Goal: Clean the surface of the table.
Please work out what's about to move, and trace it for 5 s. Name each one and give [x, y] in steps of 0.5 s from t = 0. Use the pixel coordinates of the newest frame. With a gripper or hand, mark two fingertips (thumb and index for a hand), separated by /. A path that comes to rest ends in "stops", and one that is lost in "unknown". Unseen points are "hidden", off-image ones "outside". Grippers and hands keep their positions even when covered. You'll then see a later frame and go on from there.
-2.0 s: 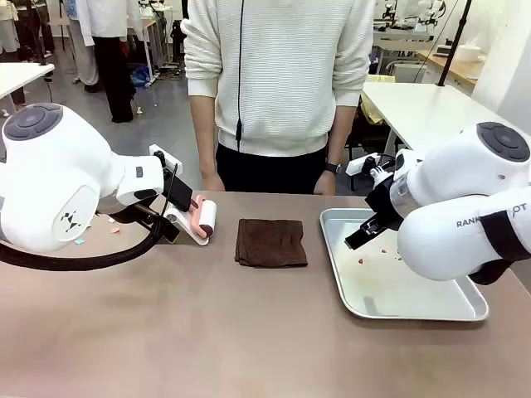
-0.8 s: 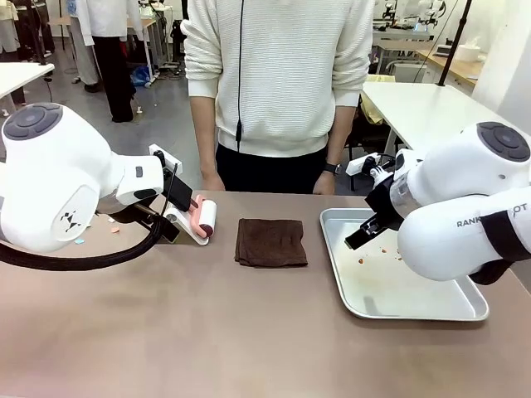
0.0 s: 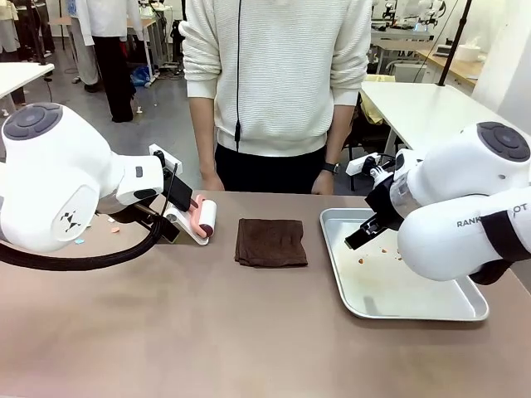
robot's left gripper: [174, 239]/[145, 220] [165, 261]/[136, 252] [107, 209]/[96, 221] outside outside outside outside [21, 113]/[10, 151] [113, 121]/[83, 152] [131, 165]/[96, 184] [150, 177]/[116, 194]
robot's right gripper: [375, 225]/[348, 243] [378, 249]/[350, 252] [419, 245]/[403, 226] outside outside outside outside outside/[529, 172] [391, 205]/[366, 188] [330, 254]/[296, 232] [322, 253]/[290, 229]

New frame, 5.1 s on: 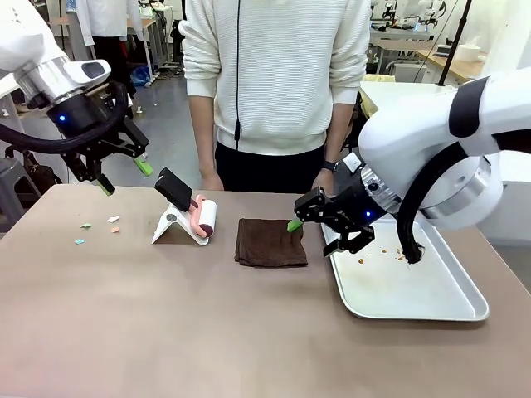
hand on the right: [313, 197]/[319, 206] [314, 197]/[320, 206] [315, 197]/[322, 206] [316, 197]/[323, 206] [318, 197]/[324, 206] stops
robot's left gripper: [150, 176]/[116, 193] [151, 177]/[117, 194] [178, 174]/[147, 190] [180, 174]/[150, 192] [176, 174]/[149, 192] [184, 179]/[158, 195] [182, 178]/[156, 195] [174, 181]/[149, 196] [175, 180]/[149, 195] [180, 182]/[155, 197] [179, 186]/[161, 197]
robot's right gripper: [322, 253]/[290, 229] [319, 254]/[287, 230] [308, 237]/[276, 220] [303, 231]/[273, 212] [301, 232]/[271, 214] [305, 236]/[273, 222] [308, 240]/[275, 231] [308, 242]/[275, 234] [307, 242]/[275, 234] [307, 242]/[275, 235] [294, 242]/[285, 240]

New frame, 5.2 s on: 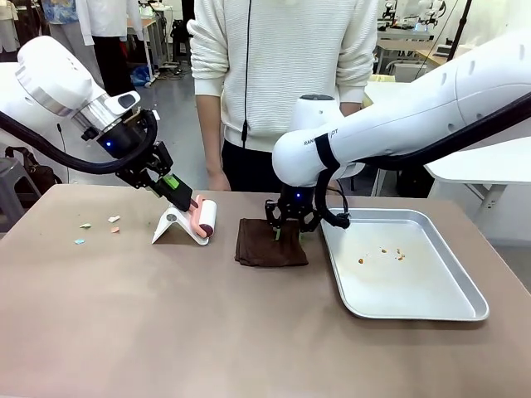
pink lint roller with black handle: [189, 205] [189, 204] [189, 204] [196, 192] [197, 182] [146, 189] [79, 214] [41, 233] [19, 242] [2, 249] [2, 249]
brown cloth: [270, 243] [270, 244] [270, 244] [271, 235] [274, 227] [291, 221] [345, 216] [398, 224] [439, 239] [471, 250] [471, 250]
hand on the right: [322, 197]/[329, 206] [323, 197]/[329, 206] [323, 197]/[329, 206] [322, 197]/[328, 206] [321, 197]/[328, 206] [321, 197]/[328, 206] [322, 197]/[328, 206] [321, 197]/[328, 206] [321, 197]/[327, 206] [320, 196]/[327, 206] [313, 187]/[315, 195]
robot's left gripper: [173, 191]/[170, 193] [175, 189]/[169, 193] [176, 189]/[170, 193] [175, 186]/[169, 190] [181, 168]/[177, 175] [117, 168]/[116, 177] [34, 212]/[36, 220] outside outside stops
robot's right gripper: [288, 241]/[288, 241] [287, 240]/[283, 240] [287, 240]/[283, 240] [278, 231]/[275, 229] [275, 211]/[273, 208] [295, 198]/[295, 194] [347, 212]/[347, 208] [433, 210]/[434, 205] [483, 232]/[484, 228] stops

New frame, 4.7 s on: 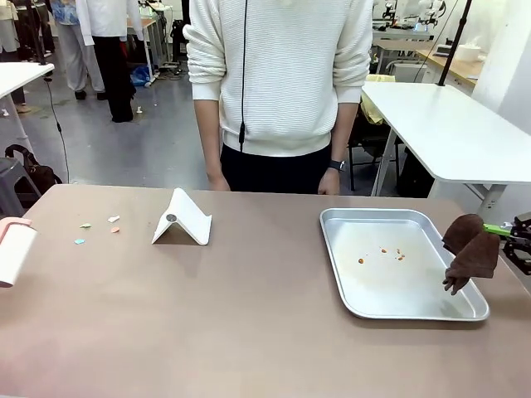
brown cloth: [471, 250] [471, 250] [471, 250] [471, 250] [470, 252] [450, 237] [426, 235] [415, 250] [408, 250] [398, 253] [373, 261]
hand on the left: [228, 197]/[221, 207] [228, 197]/[221, 207] [229, 197]/[222, 207] [229, 197]/[222, 207] [229, 197]/[222, 207] [227, 197]/[219, 207] [225, 198]/[217, 208] [220, 199]/[212, 209] [209, 200]/[202, 210] [204, 202]/[198, 212] [206, 206]/[200, 216]
hand on the right: [319, 196]/[326, 206] [309, 180]/[308, 188] [340, 170]/[369, 192] [342, 167]/[373, 188] [343, 166]/[373, 187] [341, 165]/[371, 187] [337, 166]/[368, 187] [331, 168]/[360, 191] [314, 189]/[326, 199] [319, 197]/[324, 207] [320, 205]/[326, 214]
robot's right gripper: [481, 233]/[483, 229] [481, 233]/[483, 229] [481, 233]/[483, 229] [481, 233]/[483, 229] [481, 234]/[482, 230] [457, 221]/[457, 218] [431, 220]/[430, 217] [416, 237]/[414, 234] [398, 248]/[396, 246] [386, 250]/[384, 248] [359, 258]/[356, 256]

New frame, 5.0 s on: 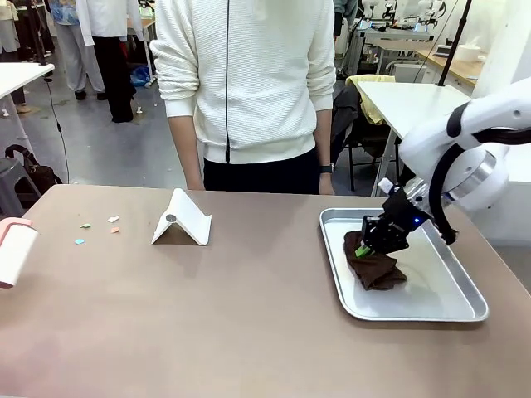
brown cloth: [373, 261] [370, 268] [381, 268] [387, 264] [390, 255] [380, 252] [402, 222] [429, 211] [456, 206] [462, 206] [462, 206]
hand on the left: [206, 206]/[200, 216] [207, 201]/[201, 211] [222, 198]/[215, 208] [231, 197]/[224, 207] [236, 197]/[229, 207] stops
hand on the right: [320, 205]/[326, 214] [319, 198]/[324, 208] [322, 198]/[327, 208] [325, 198]/[331, 208] [329, 199]/[334, 209] [331, 199]/[337, 209] stops
robot's right gripper: [359, 258]/[356, 256] [357, 266]/[355, 265] [368, 269]/[365, 268] [381, 258]/[379, 257] [381, 247]/[379, 245] [372, 235]/[370, 232] [403, 202]/[403, 198] [461, 183]/[462, 178] [473, 188]/[475, 184] stops

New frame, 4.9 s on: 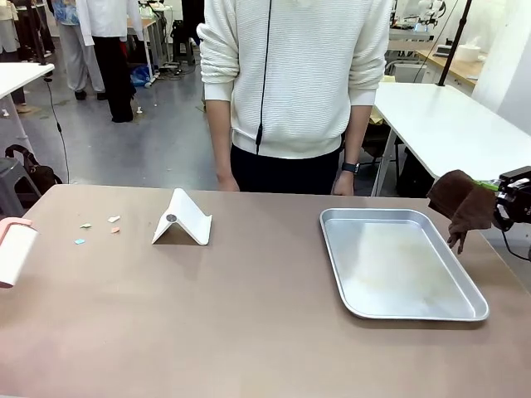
pink lint roller with black handle: [2, 249] [2, 249] [4, 246] [15, 232] [27, 219] [26, 204] [22, 221] [23, 222] [26, 223] [32, 223] [45, 221]
robot's left gripper: outside outside outside outside outside outside outside outside [4, 214]/outside [8, 212]/[3, 219] [28, 210]/[22, 217]

